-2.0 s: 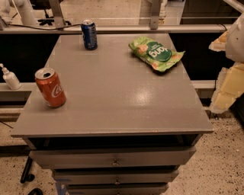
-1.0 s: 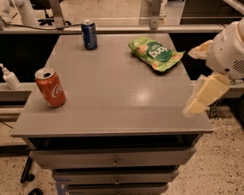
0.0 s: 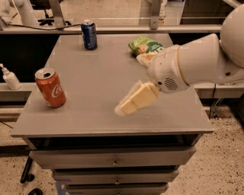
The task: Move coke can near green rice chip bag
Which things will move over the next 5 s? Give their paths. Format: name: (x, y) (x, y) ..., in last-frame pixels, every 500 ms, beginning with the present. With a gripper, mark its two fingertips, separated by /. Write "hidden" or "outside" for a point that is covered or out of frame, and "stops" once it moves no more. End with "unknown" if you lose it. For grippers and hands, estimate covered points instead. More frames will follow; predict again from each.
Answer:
red coke can: (51, 88) (51, 88) (51, 88) (51, 88) (51, 88) (51, 88) (51, 88) (50, 87) (49, 85) (60, 85) (90, 79)
white gripper with yellow fingers: (118, 112)/(138, 58) (112, 113)/(134, 60) (96, 116)/(122, 67) (77, 116)/(106, 71) (62, 114)/(92, 72) (52, 107)/(84, 69) (43, 100)/(77, 65) (35, 91)/(63, 65) (34, 86)/(51, 71) (45, 86)/(63, 70) (76, 80)/(93, 63)

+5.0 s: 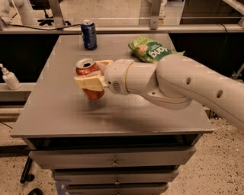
red coke can: (90, 79) (97, 76) (117, 65) (147, 56) (168, 53) (178, 54) (184, 59) (183, 63) (180, 64) stops
white gripper with yellow fingers: (76, 80)/(93, 63) (83, 76)/(100, 59) (103, 66)/(122, 48) (133, 56)/(154, 40) (156, 54)/(177, 39) (166, 55)/(187, 42) (173, 59)/(194, 47) (173, 63)/(193, 52) (170, 64)/(190, 54) stops

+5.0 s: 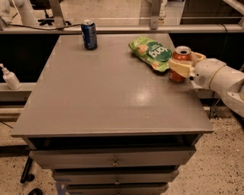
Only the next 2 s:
white gripper with yellow fingers: (170, 64)/(189, 54) (166, 68)/(191, 52) (168, 69)/(200, 48) (173, 68)/(212, 43) (177, 67)/(224, 37)

